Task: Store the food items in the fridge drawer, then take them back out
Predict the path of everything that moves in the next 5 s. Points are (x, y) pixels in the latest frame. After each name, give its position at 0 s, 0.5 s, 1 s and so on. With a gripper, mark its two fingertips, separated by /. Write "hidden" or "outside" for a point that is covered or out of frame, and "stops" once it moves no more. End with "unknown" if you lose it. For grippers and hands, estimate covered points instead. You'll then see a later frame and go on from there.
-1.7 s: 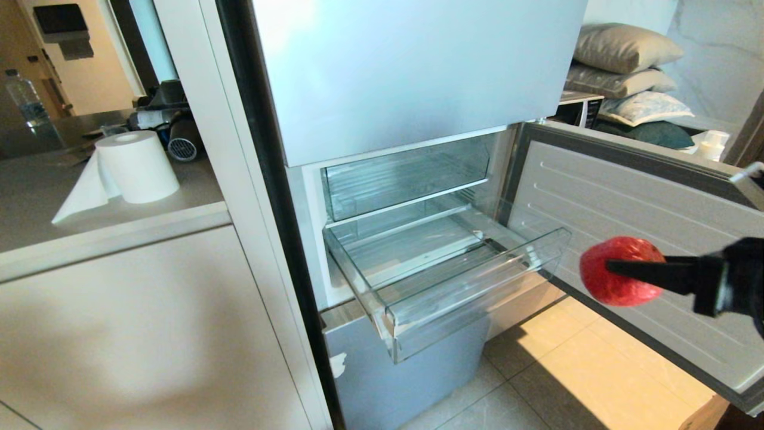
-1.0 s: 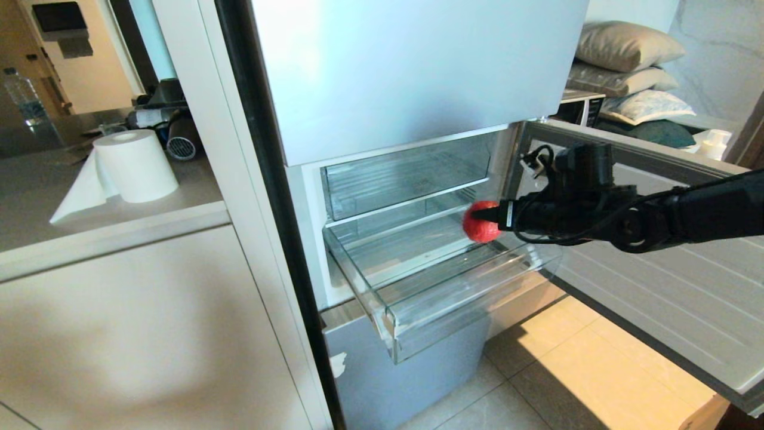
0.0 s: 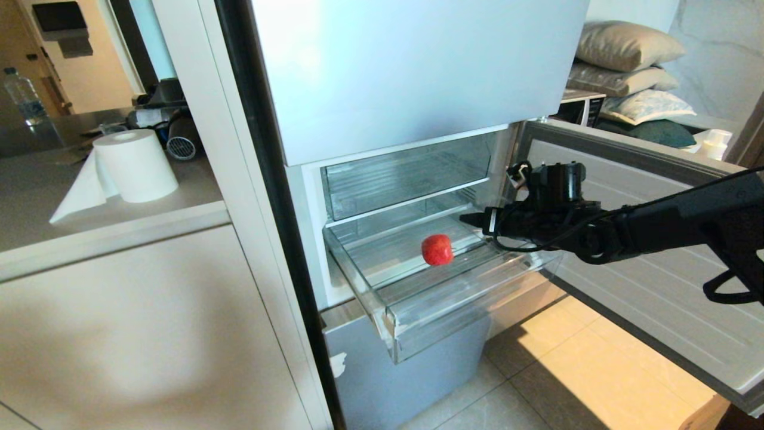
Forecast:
red apple: (438, 250) (455, 242) (464, 239) stops
robot's right gripper: (457, 214)/(489, 216) (518, 184)/(539, 188) outside outside outside outside outside outside outside outside outside

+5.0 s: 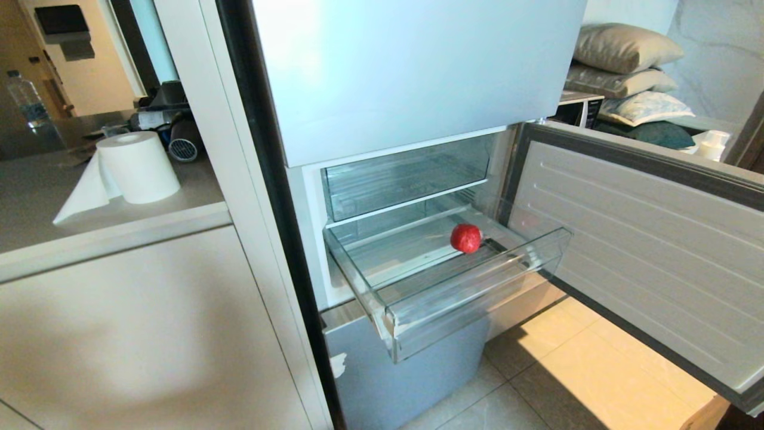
small orange pumpkin: hidden hidden hidden hidden (709, 131) (555, 182) (454, 225) (432, 261) (430, 285) stops
robot's right gripper: outside outside outside outside (760, 82)/outside (507, 187)/(546, 187) (422, 217)/(456, 213) (412, 243)/(444, 238) (405, 245)/(446, 239) (467, 241)/(477, 241) (491, 313)/(492, 313)

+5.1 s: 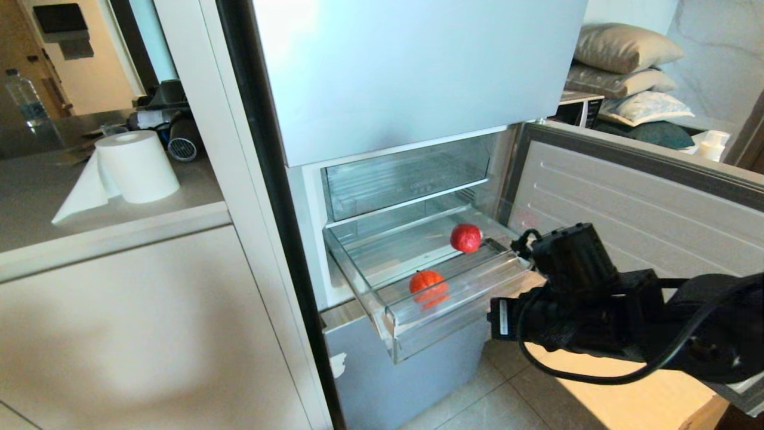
red apple: (466, 239) (461, 233) (440, 225) (431, 219) (426, 210) (423, 204) stops
small orange pumpkin: (430, 288) (422, 283) (394, 259) (375, 245) (362, 235) (356, 231) stops
clear plastic fridge drawer: (437, 270) (431, 263) (422, 252) (415, 243) (410, 237) stops
robot's right gripper: (486, 314)/(487, 315) (442, 299)/(443, 299) (434, 273)/(435, 274) (425, 276)/(426, 277) (412, 254)/(413, 254) (423, 270)/(424, 270) (508, 268)/(509, 268) (748, 265)/(750, 265) outside outside outside

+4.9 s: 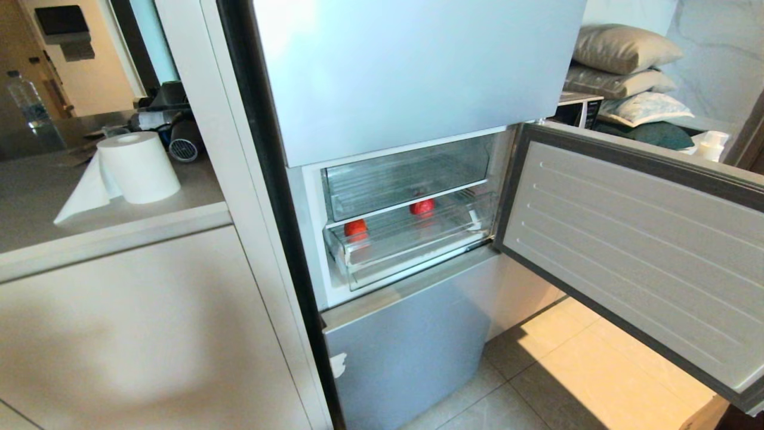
silver fridge door: (646, 251) (646, 251) (646, 251) (646, 251) (646, 251) (645, 254) (644, 260) (640, 271) (632, 282) (618, 291) (562, 273)
robot's right gripper: outside outside outside outside outside outside outside outside outside (650, 266)/(650, 268) (507, 253)/(507, 254)

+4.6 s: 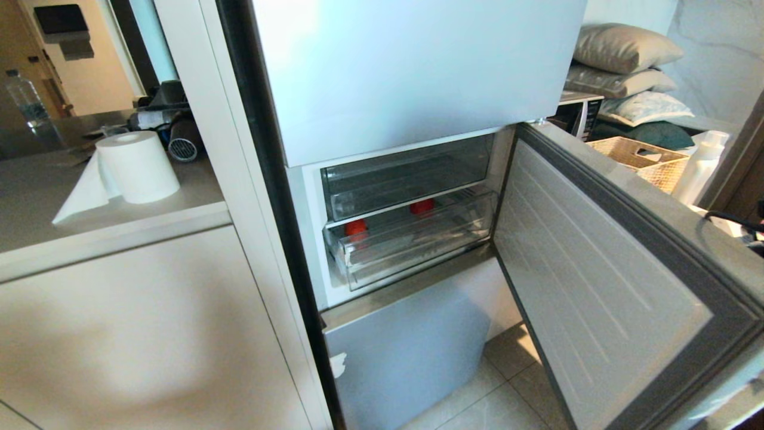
silver fridge door: (615, 293) (548, 269) (482, 245) (420, 222) stops
robot's right gripper: (622, 264)/(622, 266) (481, 244)/(482, 245) (422, 212)/(423, 213) (413, 195)/(413, 196) (494, 233)/(495, 234) (739, 345)/(740, 344) outside outside stops

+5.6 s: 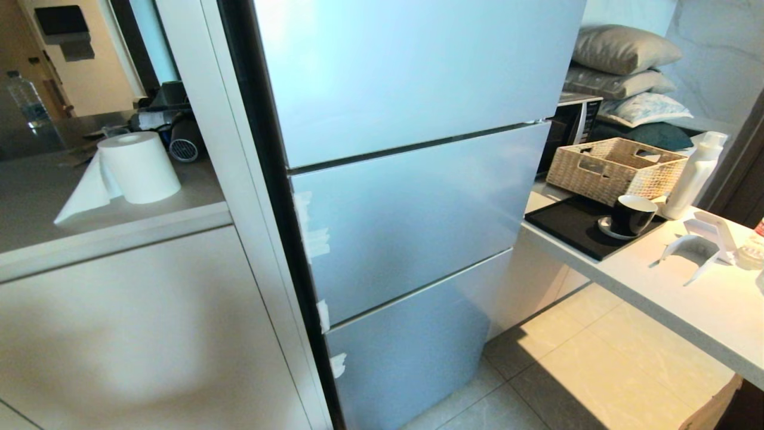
silver fridge door: (420, 222) (420, 222) (420, 222) (420, 222) (420, 222) (420, 222) (420, 222) (420, 222) (421, 222) (425, 225) (433, 235)
robot's left gripper: outside outside (24, 343)/(26, 343) (167, 271)/(168, 269) (225, 243)/(226, 241) (256, 228)/(258, 226) (275, 220)/(276, 218) (288, 223)/(289, 221) (295, 223)/(296, 222) (313, 226)/(314, 224) (336, 237)/(337, 236)

